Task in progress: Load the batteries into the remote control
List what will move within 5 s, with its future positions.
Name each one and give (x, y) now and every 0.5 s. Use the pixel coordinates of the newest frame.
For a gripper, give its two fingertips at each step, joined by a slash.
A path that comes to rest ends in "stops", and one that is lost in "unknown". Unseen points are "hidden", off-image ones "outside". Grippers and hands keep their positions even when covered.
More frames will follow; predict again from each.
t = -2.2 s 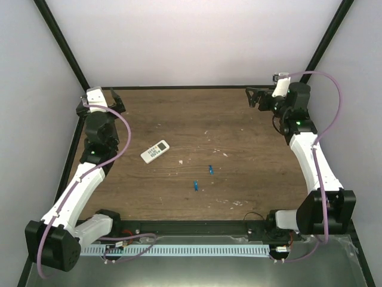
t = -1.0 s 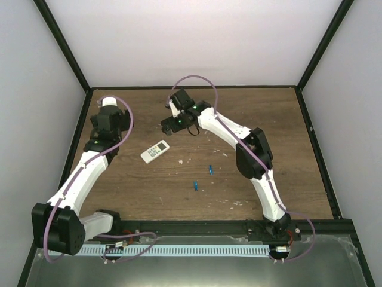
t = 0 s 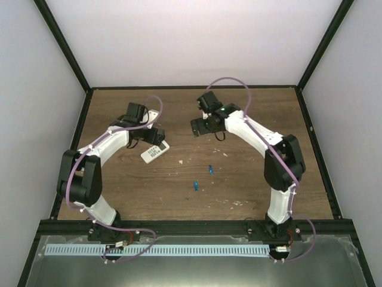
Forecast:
white remote control: (155, 151) (155, 151) (155, 151) (155, 152) (157, 152) (164, 146) (173, 128) (176, 124) (180, 123) (183, 125) (184, 126)
robot's left gripper: (146, 131)/(164, 137) (151, 141)/(167, 149) (153, 144)/(168, 153) (153, 144)/(168, 153) (157, 147)/(167, 153) (164, 140)/(173, 144) (169, 121)/(176, 119) (175, 118)/(181, 116) (180, 117)/(184, 115) (183, 117)/(185, 117) (184, 118)/(185, 118)
robot's right gripper: (195, 130)/(216, 125) (208, 130)/(230, 127) (208, 130)/(231, 128) (209, 130)/(231, 127) (208, 130)/(230, 127) (203, 132)/(224, 129) (194, 140)/(209, 136) (187, 135)/(197, 130) (184, 135)/(190, 131) (184, 137)/(186, 132) (185, 138)/(185, 133)

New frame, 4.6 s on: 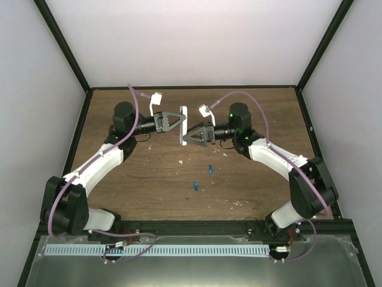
white remote control: (183, 126) (184, 127) (184, 126) (184, 125) (183, 124) (182, 122) (178, 129) (178, 131) (178, 133) (180, 134) (181, 136)
robot's left gripper: (184, 117)/(185, 117) (184, 118)/(185, 119) (184, 117)/(185, 118) (185, 117)/(186, 117) (185, 118)/(187, 119) (169, 111)/(179, 110) (165, 118)/(179, 115) (166, 122)/(178, 120) (171, 123)/(179, 122) (173, 124)/(178, 123) (177, 125)/(179, 125)
robot's right gripper: (185, 138)/(185, 133) (185, 138)/(185, 133) (185, 138)/(184, 135) (185, 137)/(184, 135) (184, 135)/(184, 133) (185, 133)/(190, 131) (176, 141)/(184, 135) (179, 143)/(188, 137) (178, 144)/(187, 137) (181, 144)/(190, 137) (183, 145)/(192, 138)

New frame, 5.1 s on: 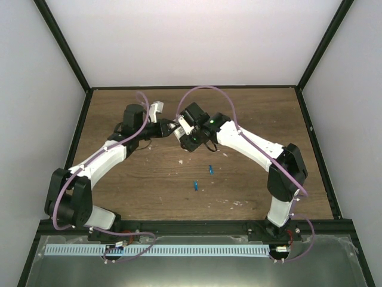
white remote control: (181, 136) (180, 135) (177, 133) (177, 136) (177, 137) (177, 137) (177, 139) (177, 140) (172, 132) (171, 125) (172, 130)
white battery cover: hidden hidden (182, 144) hidden hidden hidden hidden hidden (177, 141) (177, 136) (178, 141)
robot's left gripper: (177, 125)/(179, 125) (175, 125)/(177, 125) (169, 123)/(171, 122) (172, 125)/(173, 125) (173, 127)/(174, 126) (173, 127)/(174, 127) (172, 128)/(174, 128) (172, 130)/(173, 129) (170, 129)/(171, 129) (163, 115)/(165, 115) (165, 121)/(166, 121)
robot's right gripper: (183, 145)/(192, 138) (182, 146)/(191, 138) (184, 151)/(193, 142) (178, 151)/(191, 139) (178, 151)/(189, 141) (180, 151)/(188, 144) (180, 153)/(187, 146) (179, 155)/(187, 148) (179, 155)/(187, 148) (190, 172)/(200, 162) (177, 153)/(193, 140)

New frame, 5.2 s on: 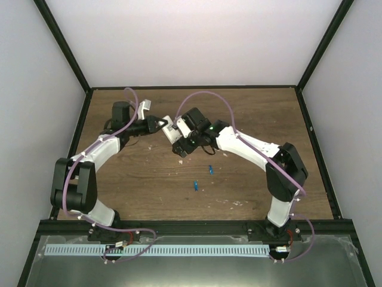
white remote control: (173, 132) (173, 132) (173, 133) (173, 133) (173, 136) (174, 135) (174, 135) (170, 129) (162, 119) (161, 125) (164, 129)
white battery cover: (178, 143) (178, 143) (178, 144) (178, 144) (178, 146) (180, 146) (180, 145) (180, 145) hidden hidden (232, 153)
robot's left gripper: (166, 123)/(167, 122) (167, 122)/(168, 122) (167, 122)/(168, 122) (167, 123)/(168, 122) (166, 125)/(168, 124) (167, 123)/(169, 122) (167, 123)/(169, 123) (157, 112)/(159, 111) (155, 109)/(156, 109) (154, 117)/(156, 116) (158, 117)/(159, 117)
robot's right gripper: (175, 150)/(190, 136) (175, 149)/(186, 139) (177, 147)/(185, 140) (177, 148)/(184, 141) (177, 150)/(184, 144) (179, 149)/(186, 142) (179, 149)/(187, 143) (190, 164)/(198, 157) (200, 162)/(208, 156) (227, 150)/(237, 148) (227, 156)/(240, 153)

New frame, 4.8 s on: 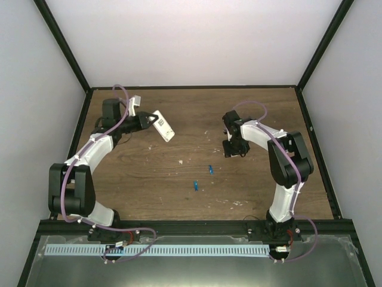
white remote control: (163, 126) (166, 133) (163, 143) (156, 151) (154, 152) (154, 151) (155, 150) (156, 145) (157, 138) (158, 131) (159, 129)
blue battery: (211, 170) (211, 170) (211, 170) (211, 170) (211, 170) (211, 170) (210, 170) (201, 156) (188, 135) (178, 125) (175, 125)
robot's left gripper: (156, 118)/(157, 117) (160, 125)/(161, 125) (155, 138)/(156, 137) (146, 150)/(146, 148) (144, 150)/(145, 149) (145, 148)/(145, 147) (145, 147)/(146, 146) (146, 139)/(147, 138) (146, 135)/(146, 134) (147, 130)/(147, 128) (149, 128)/(149, 127)
robot's right gripper: (228, 155)/(238, 153) (225, 154)/(240, 151) (212, 158)/(225, 156) (209, 165)/(218, 164) (209, 168)/(214, 167) (209, 170)/(213, 169) (209, 168)/(212, 168) (209, 165)/(210, 165) (190, 128)/(190, 128) (179, 121)/(179, 121) (174, 122)/(175, 122)

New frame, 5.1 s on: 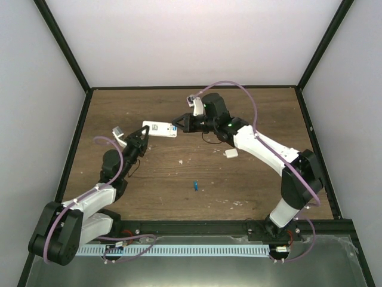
robot's right gripper: (174, 122)/(175, 122) (174, 123)/(175, 123) (173, 124)/(174, 124) (173, 125)/(175, 125) (173, 126)/(177, 126) (168, 119)/(178, 118) (181, 114)/(190, 117) (179, 116)/(183, 121) (177, 119)/(180, 124) (174, 121)/(177, 126) (174, 120)/(176, 124)

